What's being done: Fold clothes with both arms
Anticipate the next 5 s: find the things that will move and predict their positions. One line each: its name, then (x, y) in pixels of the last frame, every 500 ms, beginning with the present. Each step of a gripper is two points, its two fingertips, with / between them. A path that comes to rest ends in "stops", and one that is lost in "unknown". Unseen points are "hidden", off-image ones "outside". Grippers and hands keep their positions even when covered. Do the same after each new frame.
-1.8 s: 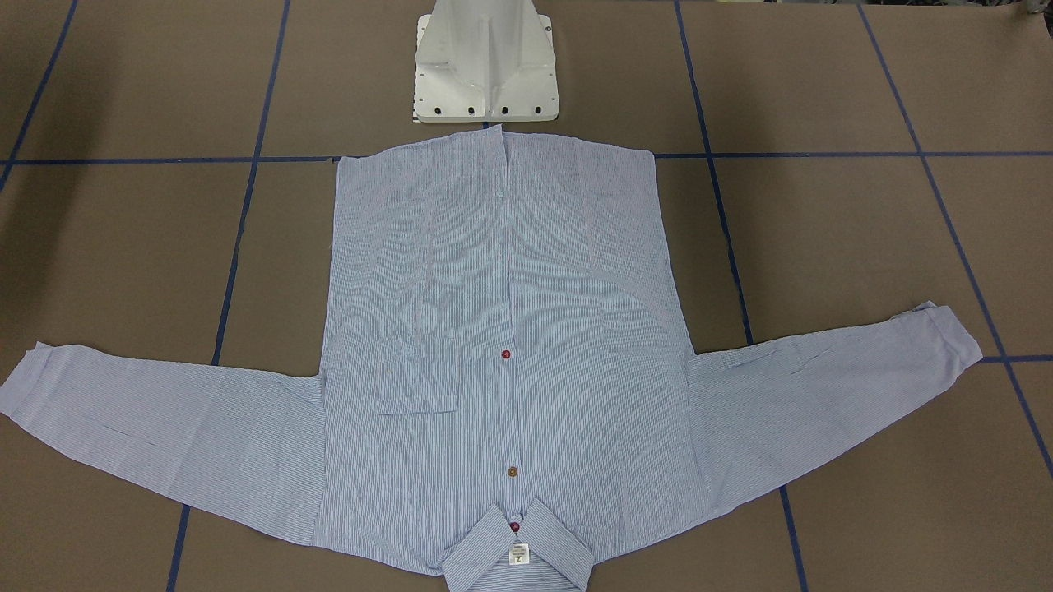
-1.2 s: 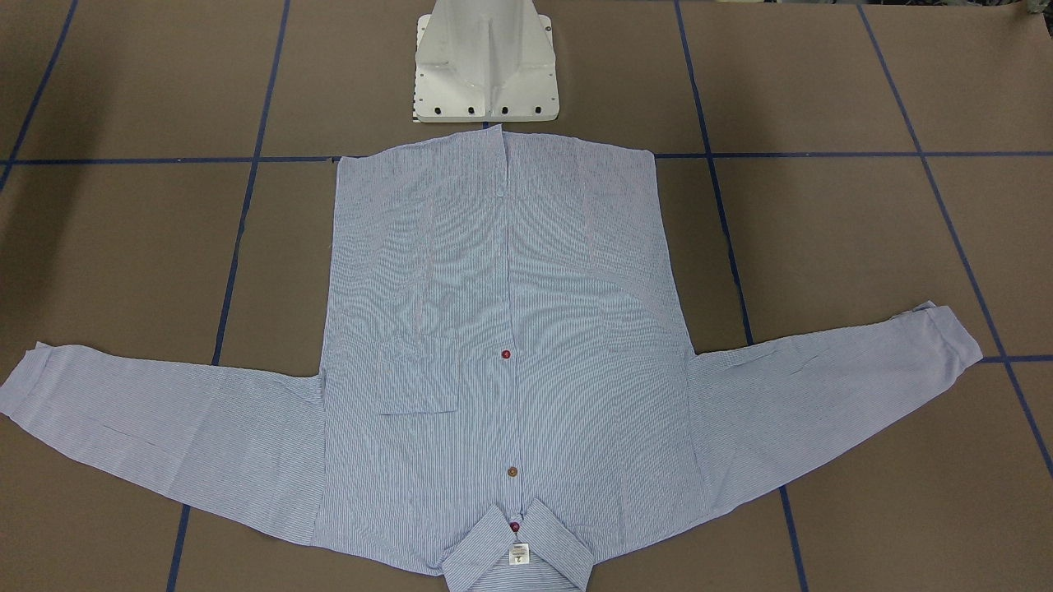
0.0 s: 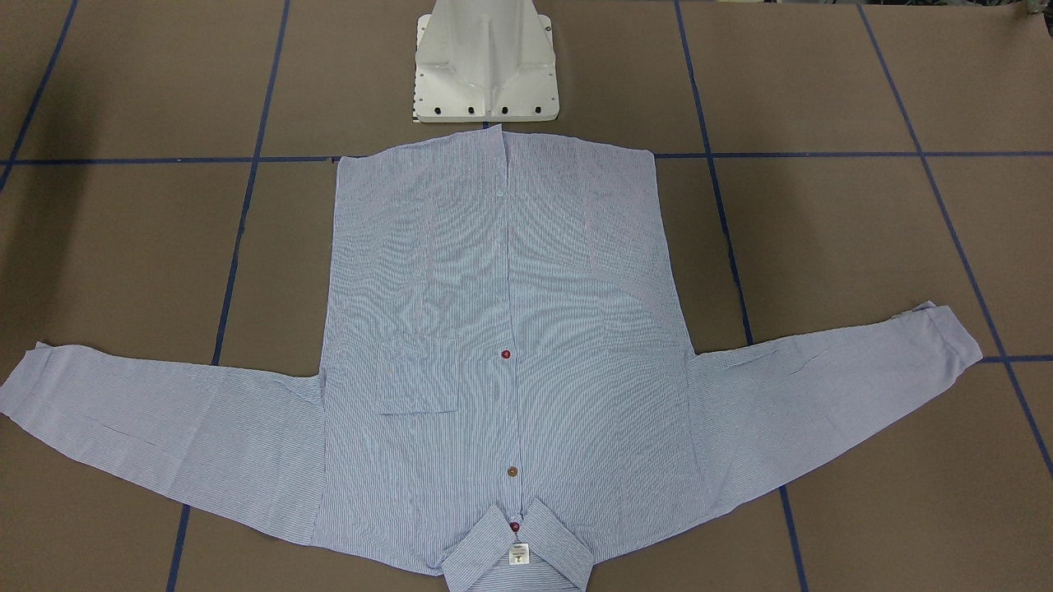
light blue striped shirt: (498, 378) (498, 378) (498, 378) (498, 378) (498, 378) (499, 378) (500, 378) (500, 378) (515, 378) (533, 377) (544, 376)
robot's right gripper: outside outside (36, 349)/outside (44, 360)/outside (45, 364)/outside (56, 362)/(14, 364) (50, 363)/(37, 364) (55, 360)/(54, 360) (103, 385)/(101, 385) (281, 414)/(280, 415) (446, 392)/(444, 393)

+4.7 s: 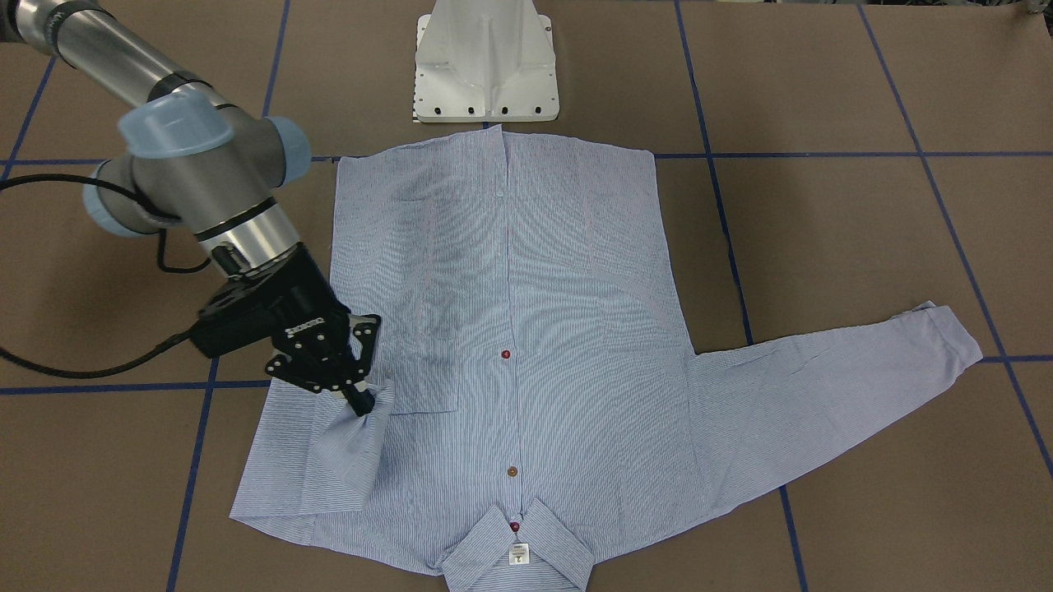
robot's left gripper: outside outside outside outside outside outside outside (1049, 305)/(984, 283) (988, 309)/(937, 293) (978, 313)/(940, 304) (966, 316)/(939, 310)
robot's right gripper: (365, 411)/(363, 411) (496, 389)/(494, 389) (559, 366)/(558, 367) (592, 349)/(588, 350) (614, 342)/(561, 341) (531, 396)/(452, 389) (302, 360)/(210, 367) (100, 298)/(0, 316) (72, 285)/outside stops

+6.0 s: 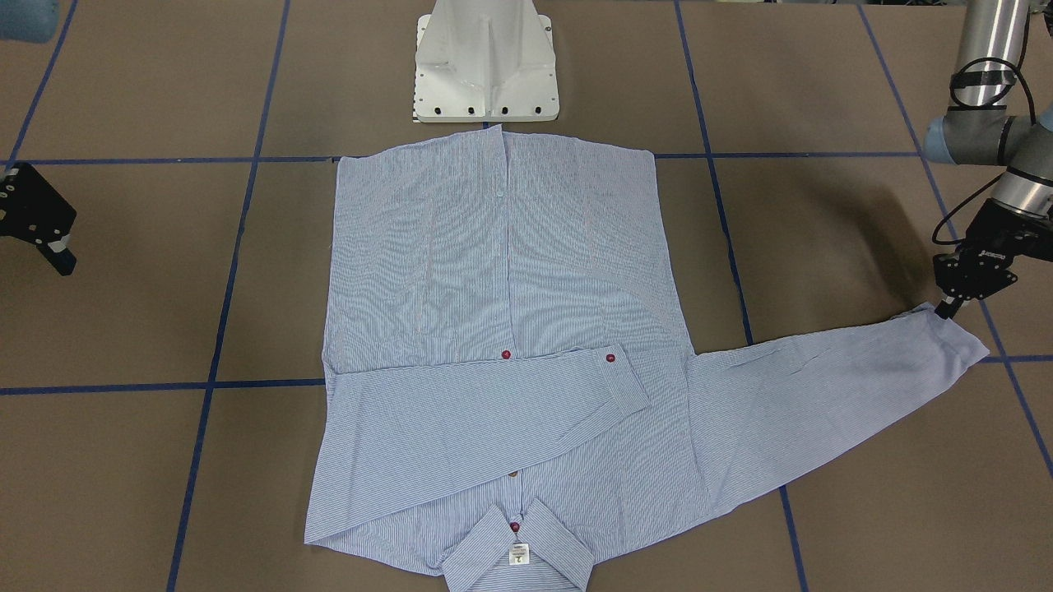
light blue striped shirt: (556, 372) (556, 372) (542, 369) (526, 367) (515, 365) (511, 363) stops
robot's left gripper: (942, 318)/(942, 318) (920, 314)/(919, 314) (809, 348)/(809, 348) (603, 364)/(602, 364) (477, 338)/(476, 338) (435, 310)/(434, 309) (440, 305)/(415, 292) (485, 288)/(432, 253) (574, 240)/(522, 204) (669, 191)/(613, 166) (659, 160)/(609, 149)
robot's right gripper: (69, 271)/outside (70, 270)/outside (69, 270)/outside (67, 271)/outside (66, 271)/outside (65, 272)/outside (66, 272)/outside (95, 266)/(0, 282) (251, 203)/(173, 212) (338, 140)/(275, 141) (348, 127)/(289, 129)

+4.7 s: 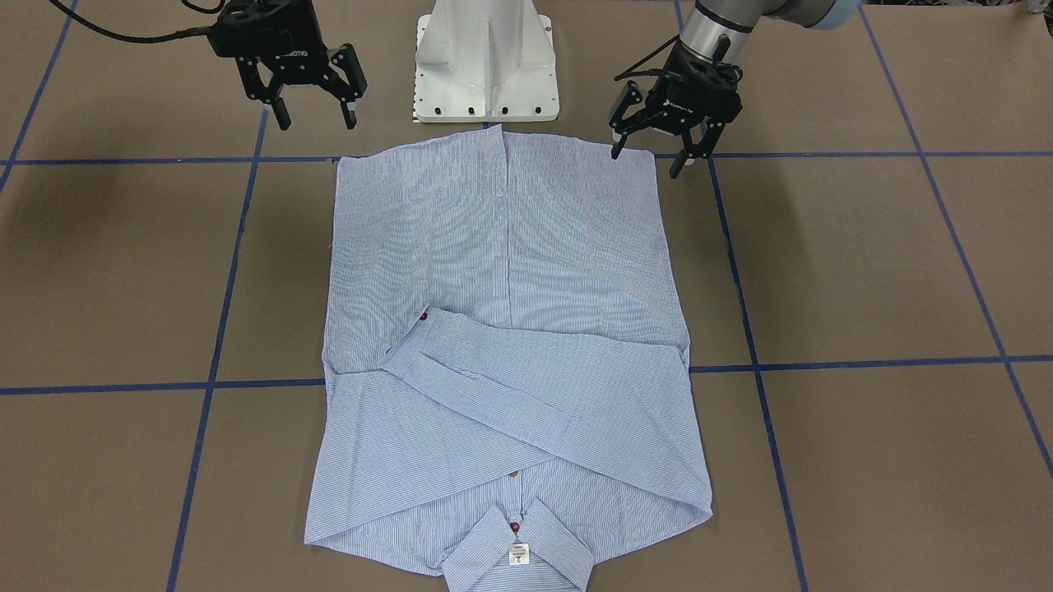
robot's left gripper: (668, 177)/(615, 159) (661, 156)/(613, 147) (664, 162)/(619, 157) (659, 166)/(625, 163) (660, 168)/(628, 165) (656, 169)/(633, 167) (656, 167)/(633, 165) (647, 164)/(638, 163) (640, 159)/(639, 159) stops
robot's right gripper: (350, 129)/(289, 130) (341, 129)/(283, 132) (339, 129)/(281, 133) (339, 130)/(281, 133) (339, 130)/(281, 133) (338, 130)/(280, 133) (338, 130)/(280, 133) (338, 130)/(279, 133) (335, 132)/(277, 135) (322, 155)/(271, 159) (332, 154)/(293, 157)

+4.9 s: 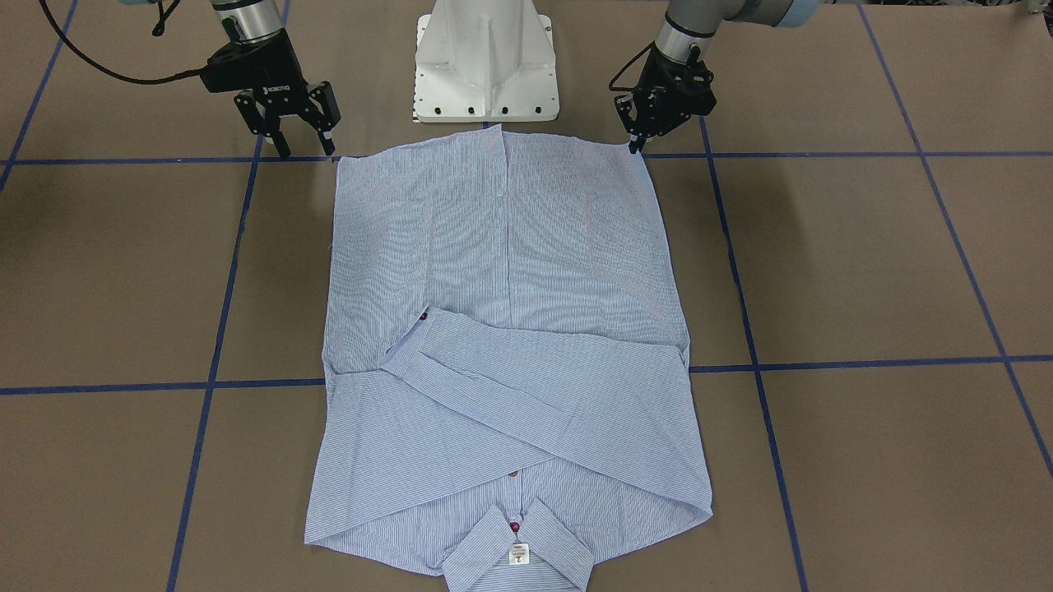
light blue striped shirt: (507, 362) (507, 362) (507, 362) (507, 362) (507, 361) (507, 361) (508, 343) (514, 246) (519, 254) (524, 290) (527, 307)
robot's left gripper: (633, 154)/(632, 154) (632, 156)/(631, 156) (631, 155)/(630, 155) (631, 154)/(630, 154) (632, 154)/(631, 154) (632, 154)/(632, 154) (628, 135)/(627, 135) (641, 15)/(640, 15) (645, 57)/(644, 56) (679, 158)/(677, 158) (694, 243)/(693, 243)
robot's right gripper: (331, 155)/(288, 158) (338, 154)/(302, 153) (357, 162)/(325, 159) (355, 165)/(336, 163) (353, 163)/(336, 162) (344, 164)/(344, 164) (344, 154)/(344, 154) (327, 57)/(327, 57) (334, 60)/(334, 60) (336, 154)/(335, 154) (347, 297)/(346, 297)

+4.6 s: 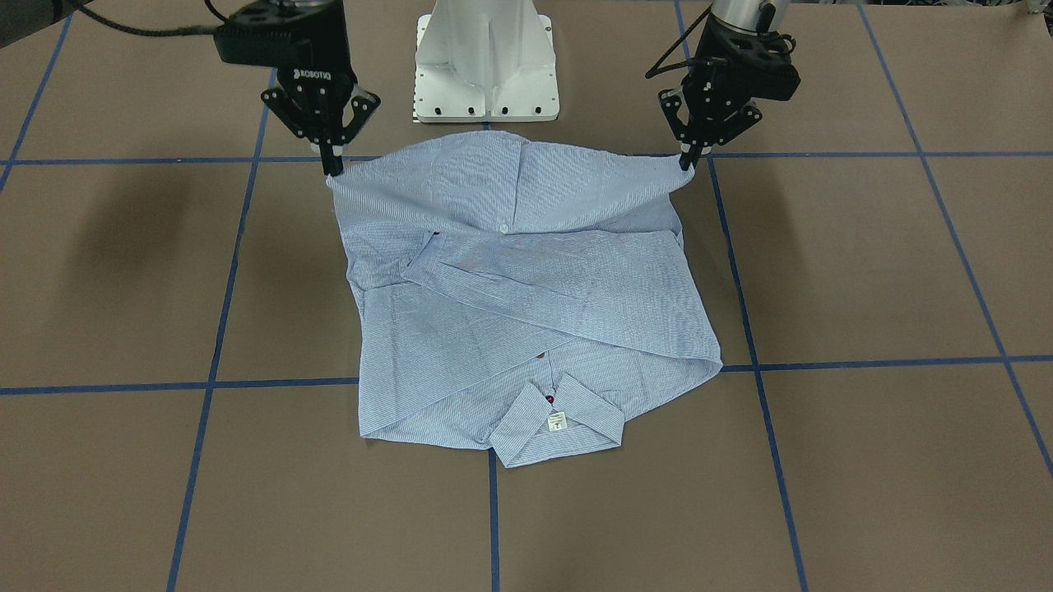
light blue striped shirt: (525, 296) (527, 309) (530, 322) (532, 333) (533, 337) (534, 341) (535, 342) (535, 342) (535, 342) (539, 340) (545, 337)
robot's left gripper: (686, 170)/(685, 170) (692, 255)/(691, 255) (699, 338)/(698, 338) (709, 361)/(707, 361) (731, 372)/(730, 372) (756, 375)/(725, 369) (795, 346)/(731, 324) (775, 290)/(721, 268) (719, 262)/(671, 243) (697, 256)/(668, 244) (690, 250)/(671, 242)
robot's right gripper: (335, 175)/(335, 175) (354, 316)/(353, 316) (357, 399)/(357, 399) (353, 411)/(353, 411) (368, 414)/(367, 414) (366, 420)/(345, 418) (360, 401)/(292, 401) (355, 395)/(286, 395) stops

